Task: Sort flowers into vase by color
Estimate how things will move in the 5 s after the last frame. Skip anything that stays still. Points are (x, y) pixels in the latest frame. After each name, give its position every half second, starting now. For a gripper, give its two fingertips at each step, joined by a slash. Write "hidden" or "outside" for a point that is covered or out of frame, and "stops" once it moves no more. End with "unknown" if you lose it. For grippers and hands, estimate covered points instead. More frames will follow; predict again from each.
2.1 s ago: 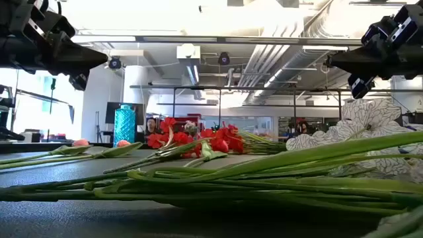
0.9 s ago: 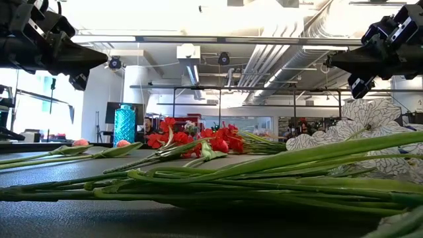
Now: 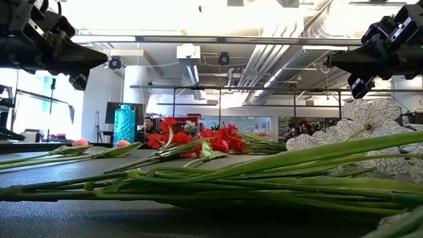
red flower bunch with thin stem: (249, 141) (249, 141) (249, 141) (249, 141) (249, 141) (249, 141) (249, 140) (250, 139) (249, 132) (225, 74) (203, 30)
left gripper: (107, 56)/(107, 59) (108, 56)/(108, 59) (110, 54)/(110, 58) (113, 60)/(112, 64) (115, 67)/(115, 71) (116, 73)/(116, 76) (117, 76)/(117, 80) (118, 78)/(118, 82) (119, 77)/(117, 84) (122, 61)/(122, 72) (138, 40)/(141, 54)
right gripper: (330, 58)/(330, 63) (329, 58)/(329, 63) (325, 61)/(325, 64) (323, 67)/(323, 71) (321, 74)/(322, 78) (305, 93)/(312, 99) (289, 120)/(298, 124) (274, 152)/(279, 152) (265, 145)/(269, 147) (229, 84)/(232, 87) (196, 36)/(197, 40)

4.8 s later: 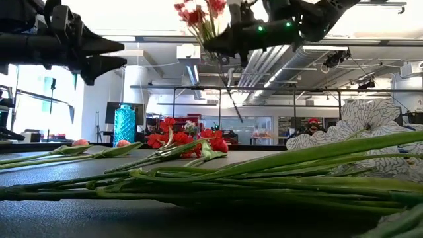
red flower bunch with thin stem: (208, 36) (197, 23) (196, 21) (187, 20) (172, 20) (149, 20) (139, 28) (133, 26) (137, 31) (135, 32) (131, 52)
left gripper: (124, 47)/(127, 61) (155, 32)/(157, 46) (191, 37)/(188, 47) (194, 40)/(190, 48) (175, 43)/(174, 49) (149, 42)/(149, 45) (139, 49)/(139, 52) (135, 47)/(135, 50) (137, 53)/(136, 56) (134, 51)/(133, 54) (130, 71)/(128, 74)
right gripper: (203, 44)/(205, 48) (188, 26)/(189, 30) (188, 22)/(189, 26) (191, 31)/(195, 39) (196, 47)/(204, 61) (199, 61)/(210, 75) (200, 66)/(211, 78) stops

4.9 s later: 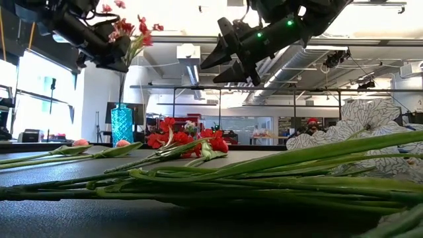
red flower bunch with thin stem: (129, 48) (140, 68) (147, 71) stops
red flower bunch with thick stem: (172, 145) (172, 145) (172, 145) (172, 145) (172, 145) (172, 145) (172, 145) (172, 144) (163, 117) (162, 47) (165, 11)
left gripper: (128, 69)/(127, 72) (135, 79)/(131, 82) (129, 75)/(117, 77) (126, 51)/(120, 59) (137, 60)/(132, 71) (139, 39)/(136, 56) (126, 52)/(123, 69) (122, 53)/(119, 70) (125, 46)/(122, 65) (140, 22)/(138, 44) (158, 3)/(160, 20)
right gripper: (201, 67)/(213, 81) (198, 64)/(210, 79) (211, 86)/(227, 98) (199, 104)/(221, 118) (188, 120)/(205, 143) (164, 84)/(184, 110) (156, 127)/(183, 146) (168, 147)/(183, 154) (170, 122)/(174, 123) (167, 47)/(170, 50) (166, 6)/(169, 8)

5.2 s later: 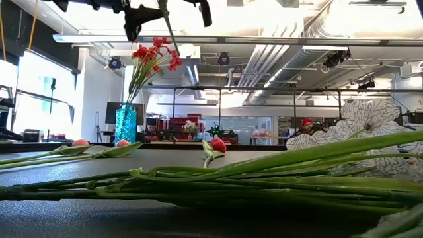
red flower bunch with thick stem: (163, 5) (162, 6) (134, 11) (131, 28) (136, 47) (138, 62) (137, 70) (134, 71) (132, 70) stops
left gripper: (165, 0)/(169, 13) (165, 2)/(165, 8) (139, 18)/(138, 22) (133, 37)/(132, 40) (135, 55)/(133, 59) (136, 73)/(134, 76) (134, 83)/(132, 86) (129, 77)/(123, 82) (127, 58)/(115, 68) (112, 51)/(97, 60) (94, 75)/(74, 81)
right gripper: (163, 0)/(166, 0) (162, 0)/(171, 0) (191, 1)/(201, 14) (199, 4)/(210, 20) (200, 8)/(212, 24) (203, 13)/(214, 27) (206, 16)/(217, 31) (208, 20)/(219, 34) (210, 21)/(220, 36) (211, 20)/(221, 36) (216, 24)/(227, 38)

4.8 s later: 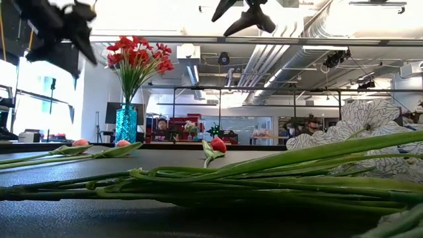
pink tulip: (52, 153) (52, 153) (52, 153) (52, 153) (54, 152) (64, 122) (85, 70) (92, 38) (103, 34) (116, 38) (123, 49)
left gripper: (96, 64)/(76, 71) (92, 92)/(70, 97) (87, 120)/(65, 123) (83, 148)/(59, 149) (84, 150)/(75, 150) (97, 113)/(93, 115) (105, 42)/(102, 46) (99, 5)/(98, 6) (107, 0)/(105, 1) (117, 3)/(116, 6) (125, 13)/(124, 17)
right gripper: (212, 20)/(223, 36) (221, 29)/(233, 42) (231, 37)/(243, 48) (240, 46)/(252, 54) (243, 48)/(255, 55) (245, 47)/(257, 53) (245, 44)/(257, 51) (230, 35)/(243, 45) (217, 26)/(228, 39) (211, 22)/(220, 37) (211, 23)/(221, 37)

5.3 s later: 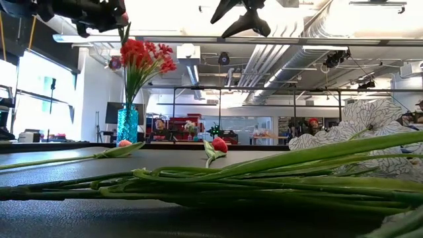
pink tulip: (125, 56) (125, 68) (125, 75) stops
pink tulip: (94, 155) (94, 155) (94, 155) (94, 155) (94, 155) (94, 155) (94, 155) (96, 155) (97, 155) (110, 131) (135, 56)
left gripper: (128, 21)/(127, 24) (128, 35)/(126, 38) (128, 45)/(125, 49) (122, 40)/(114, 47) (121, 46)/(108, 54) (129, 74)/(116, 85) (136, 102)/(124, 112) (131, 123)/(122, 129) (125, 145)/(120, 147) (136, 125)/(132, 126) (159, 37)/(156, 41)
right gripper: (211, 23)/(221, 37) (211, 23)/(221, 37) (213, 25)/(224, 39) (218, 31)/(231, 44) (239, 59)/(253, 66) (265, 103)/(281, 106) (268, 116)/(284, 121) stops

